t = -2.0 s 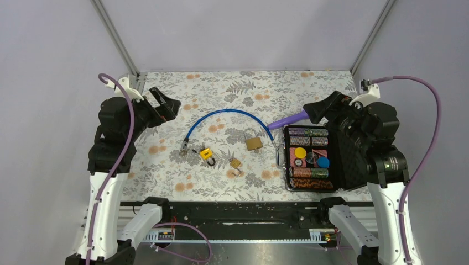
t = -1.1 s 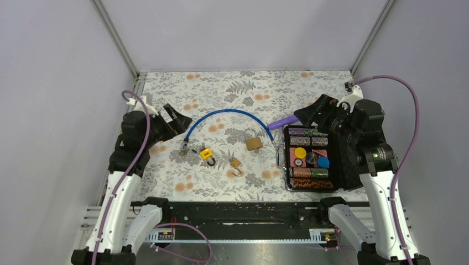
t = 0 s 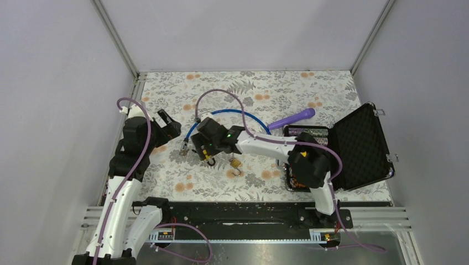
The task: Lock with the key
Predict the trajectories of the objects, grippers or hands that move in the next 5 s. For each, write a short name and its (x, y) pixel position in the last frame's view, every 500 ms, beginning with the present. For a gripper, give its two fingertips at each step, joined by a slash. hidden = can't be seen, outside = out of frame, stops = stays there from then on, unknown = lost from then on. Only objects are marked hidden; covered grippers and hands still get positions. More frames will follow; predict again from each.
yellow padlock: (207, 156) (207, 156) (207, 156) hidden (222, 153) (224, 154) (224, 156) (224, 155) (224, 148) (228, 132) (225, 131)
robot's left gripper: (160, 134)/(179, 124) (154, 136)/(174, 125) (153, 137)/(173, 125) (177, 136)/(195, 127) (212, 143)/(223, 141) (222, 149)/(228, 148) (226, 152)/(230, 151) (229, 156)/(230, 156) (226, 148)/(228, 147) (223, 131)/(225, 132) (219, 128)/(220, 131)
robot's right gripper: (200, 155)/(216, 147) (202, 160)/(215, 150) (205, 157)/(213, 151) (221, 149)/(228, 141) (221, 155)/(226, 144) (225, 157)/(228, 146) (228, 161)/(230, 149) (229, 162)/(231, 151) (229, 163)/(235, 141) (230, 144)/(241, 132) (233, 132)/(242, 125)

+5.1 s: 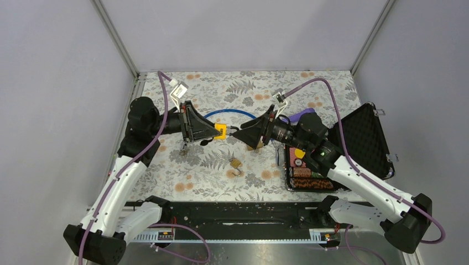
yellow padlock: (224, 131) (224, 132) (224, 134) (224, 133) (224, 133) (225, 133) (227, 132) (227, 132) (227, 130) (226, 128) (221, 140)
silver keys on a ring: hidden hidden hidden hidden hidden hidden hidden hidden hidden (215, 136) (212, 151)
robot's left gripper: (219, 128)/(220, 131) (220, 128)/(220, 131) (221, 127)/(221, 137) (225, 134)/(225, 138) (225, 132)/(226, 137) (226, 132)/(227, 135) (227, 131)/(229, 133) (227, 132)/(229, 133) (228, 130)/(229, 131) (229, 128)/(231, 129) (235, 138)/(237, 138)
robot's right gripper: (234, 133)/(241, 125) (233, 130)/(233, 130) (234, 134)/(234, 134) (233, 133)/(233, 133) (234, 134)/(234, 134) (235, 132)/(235, 132) (236, 130)/(239, 126) (240, 132)/(241, 130) (237, 128)/(237, 128) (232, 126)/(232, 126) (230, 128)/(230, 128)

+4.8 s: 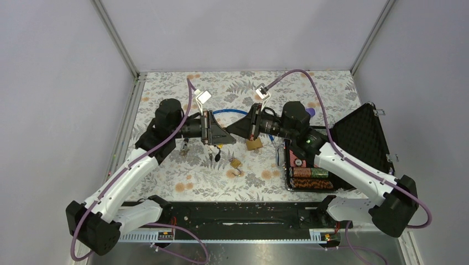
yellow padlock: (221, 141) (223, 138) (217, 132) (217, 123) (217, 120) (221, 121) (229, 128) (232, 140) (227, 144) (226, 145) (221, 148)
silver keys on a ring: (211, 152) (212, 147) (207, 139) (209, 133) (209, 130) (214, 130) (222, 136) (229, 151) (224, 152) (223, 153) (221, 156)
robot's left gripper: (235, 139)/(237, 140) (234, 132)/(235, 133) (226, 127)/(228, 128) (225, 115)/(227, 114) (225, 113)/(227, 112) (220, 114)/(227, 112) (213, 122)/(224, 120) (222, 129)/(229, 128) (225, 140)/(232, 134) (223, 156)/(231, 144) (225, 156)/(230, 141)
robot's right gripper: (226, 129)/(226, 129) (236, 129)/(237, 129) (239, 126)/(242, 125) (218, 138)/(223, 136) (210, 130)/(213, 130) (212, 132)/(212, 132) (226, 137)/(226, 137) (237, 152)/(237, 152) (232, 153)/(232, 153) (231, 150)/(231, 150) (229, 153)/(229, 153)

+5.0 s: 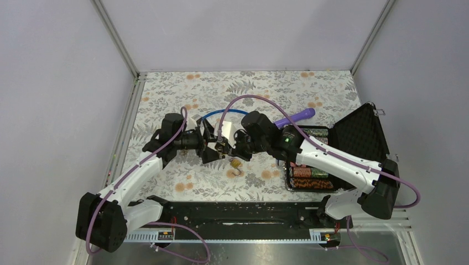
yellow padlock: (221, 148) (220, 147) (220, 144) (222, 132) (221, 126) (220, 122) (221, 122) (223, 128) (223, 133) (223, 134) (211, 113)
silver keys on a ring: (221, 156) (220, 156) (220, 153) (220, 142) (218, 136) (215, 133) (216, 133) (220, 139) (223, 146) (223, 147) (215, 127)
robot's left gripper: (225, 156)/(230, 141) (227, 151)/(229, 144) (228, 148)/(230, 141) (226, 130)/(228, 127) (223, 124)/(226, 122) (223, 118)/(224, 117) (223, 118)/(224, 117) (227, 131)/(230, 126) (228, 134)/(230, 128) (228, 133)/(229, 131) (214, 106)/(216, 106)
robot's right gripper: (229, 153)/(229, 153) (228, 154)/(228, 154) (228, 152)/(228, 152) (230, 144)/(241, 129) (228, 131)/(237, 127) (223, 137)/(227, 135) (224, 133)/(224, 133) (231, 138)/(231, 138) (234, 144)/(234, 144) (233, 145)/(236, 139) (229, 133)/(237, 122)

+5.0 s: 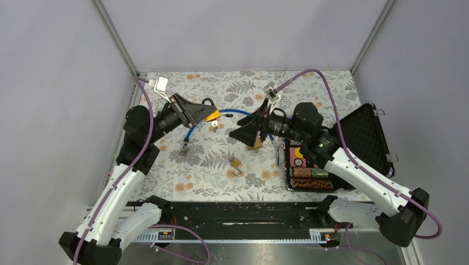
yellow padlock: (211, 112) (212, 103) (213, 101) (214, 101) (218, 109) (217, 110) (206, 99) (202, 93) (212, 97) (237, 100) (238, 102)
silver keys on a ring: (215, 126) (217, 119) (216, 119) (217, 121) (223, 126) (225, 129) (226, 131) (228, 111) (232, 103) (247, 103) (251, 104)
robot's left gripper: (214, 107)/(216, 107) (213, 97)/(215, 96) (214, 94)/(216, 93) (215, 94)/(218, 93) (218, 102)/(220, 101) (217, 106)/(218, 105) (204, 91)/(206, 91) (200, 89)/(203, 86) (211, 95)/(214, 92) (238, 98)/(240, 95) (235, 101)/(244, 91)
robot's right gripper: (229, 133)/(237, 122) (218, 122)/(222, 117) (212, 113)/(213, 112) (213, 115)/(213, 115) (220, 123)/(220, 123) (221, 125)/(221, 125) (223, 131)/(223, 131) (227, 113)/(227, 113) (232, 100)/(232, 100) (250, 99)/(250, 99) (252, 103)/(255, 106)

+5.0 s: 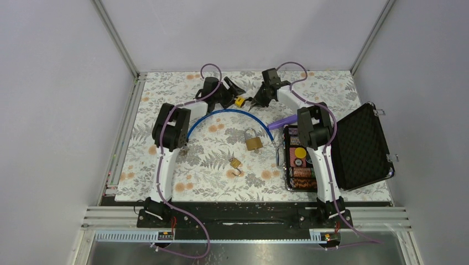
large brass padlock: (253, 141) (253, 141) (253, 141) (253, 141) (254, 139) (253, 132) (252, 131) (248, 130) (241, 132) (245, 137) (246, 140)
robot's left gripper: (235, 101)/(244, 91) (215, 94)/(230, 85) (200, 107)/(216, 98) (196, 107)/(213, 99) (197, 110)/(214, 101) (215, 127)/(230, 123) (234, 133)/(248, 136) (249, 130)/(255, 131) (241, 136)/(244, 136) (244, 138)/(246, 140) (244, 142)/(245, 144)
robot's right gripper: (252, 103)/(255, 105) (256, 107)/(270, 112) (248, 142)/(267, 140) (247, 145)/(264, 141) (248, 144)/(262, 141) (246, 125)/(260, 129) (245, 128)/(254, 139) (246, 123)/(252, 136) (256, 120)/(263, 135) (257, 133)/(267, 132) (257, 139)/(257, 139)

